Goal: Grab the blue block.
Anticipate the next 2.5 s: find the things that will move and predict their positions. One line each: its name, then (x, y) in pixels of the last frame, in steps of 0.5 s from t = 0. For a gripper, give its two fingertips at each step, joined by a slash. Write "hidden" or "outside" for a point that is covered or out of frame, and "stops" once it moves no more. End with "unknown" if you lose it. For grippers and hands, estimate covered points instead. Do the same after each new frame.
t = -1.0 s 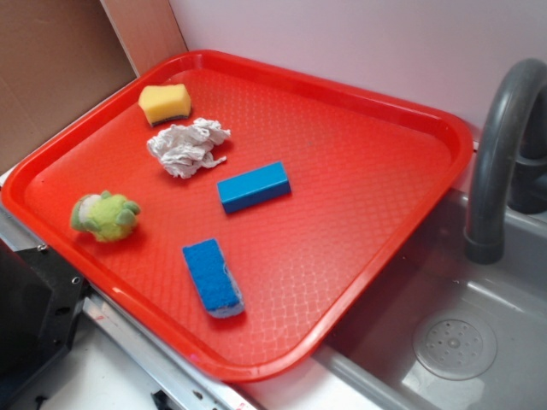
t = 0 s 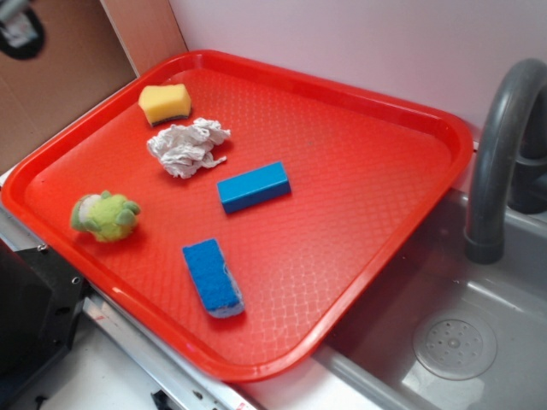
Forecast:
robot's right gripper: (9, 26)/(42, 40) (153, 48)/(183, 75) (224, 103)/(251, 142) (242, 151)/(265, 193) (250, 179)/(271, 215) (255, 181)/(271, 210)

